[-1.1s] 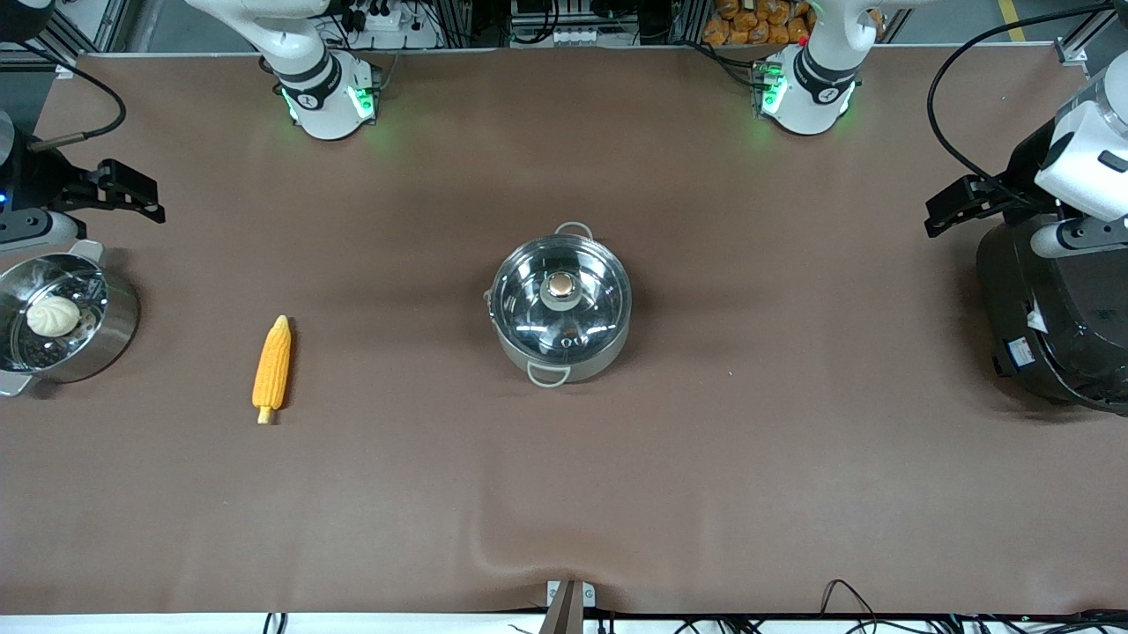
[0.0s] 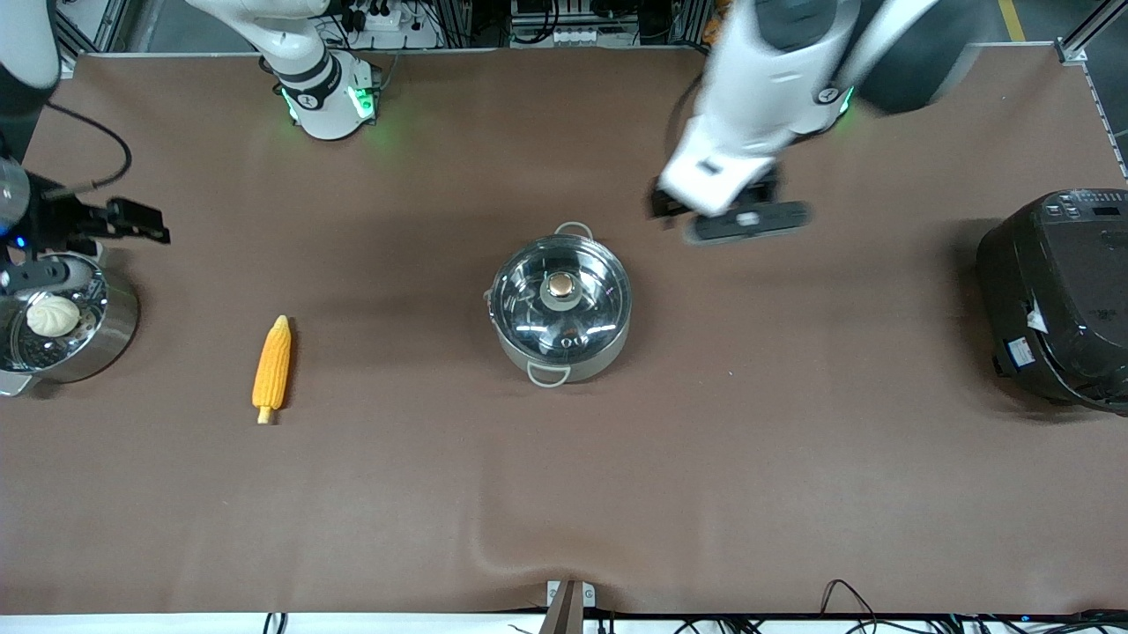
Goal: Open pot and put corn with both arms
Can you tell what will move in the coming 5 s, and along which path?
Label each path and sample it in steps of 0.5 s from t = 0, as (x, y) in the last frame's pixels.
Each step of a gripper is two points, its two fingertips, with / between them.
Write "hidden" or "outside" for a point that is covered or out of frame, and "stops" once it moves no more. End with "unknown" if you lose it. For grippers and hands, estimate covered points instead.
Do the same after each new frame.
yellow corn cob: (271, 368) (271, 368) (271, 368) (271, 368) (271, 369) (271, 370) (273, 371) (312, 362) (434, 334) (514, 319) (545, 313)
glass pot lid with knob: (561, 298) (561, 298) (561, 298) (561, 298) (577, 298) (594, 299) (614, 300) (744, 321) (823, 349) stops
robot's left gripper: (669, 224)/(734, 215) (549, 273)/(601, 255) (544, 287)/(595, 270) (540, 289)/(588, 274) (545, 292)/(589, 278) (547, 292)/(573, 284) (599, 285)/(627, 272) (736, 314)/(767, 301) (837, 354)/(865, 344) (808, 353)/(832, 346) (812, 349)/(836, 341)
robot's right gripper: (99, 248)/(166, 237) (130, 314)/(188, 308) (195, 362)/(245, 355) (238, 366)/(284, 359) (248, 372)/(292, 365) (261, 372)/(283, 369) (260, 376)/(281, 372) (294, 368)/(314, 363) (427, 339)/(448, 334) (502, 320)/(523, 317) (534, 307)/(553, 303)

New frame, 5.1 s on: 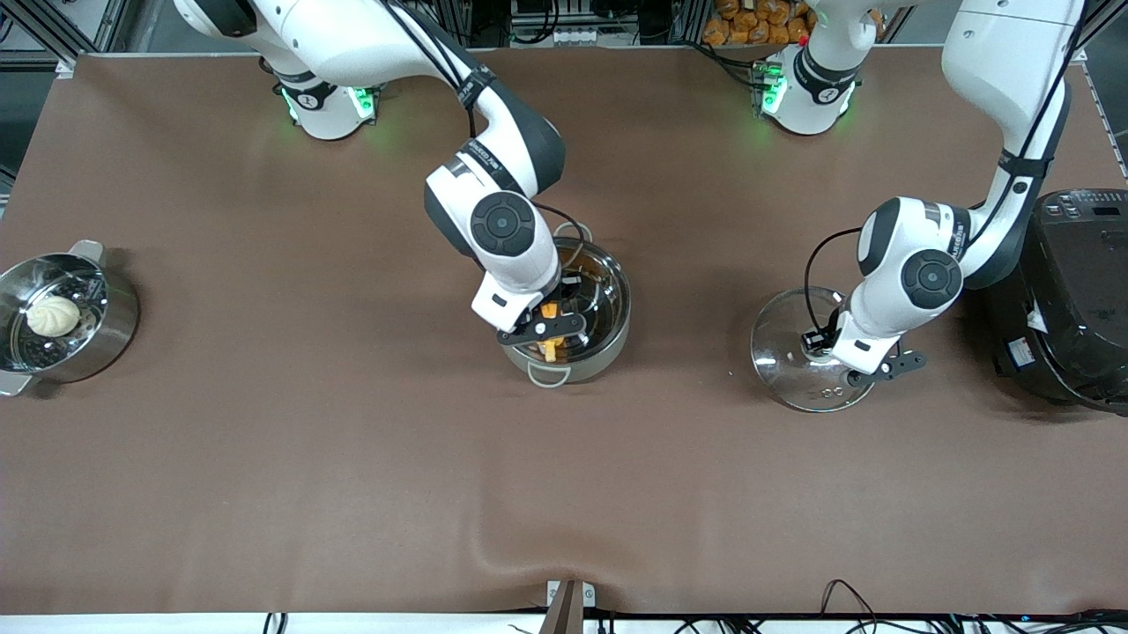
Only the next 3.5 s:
robot's left gripper: (811, 349)/(837, 341) (822, 366)/(870, 350) (902, 327)/(967, 306) (935, 280)/(1009, 270) (928, 261)/(1000, 252) (929, 253)/(1001, 244) (928, 252)/(1000, 242) (904, 244)/(977, 236)
robot's right gripper: (536, 305)/(556, 301) (539, 304)/(559, 300) (528, 303)/(575, 297) (493, 320)/(544, 317) (349, 374)/(402, 364) (225, 339)/(284, 329) (131, 267)/(197, 253) (105, 236)/(174, 223)

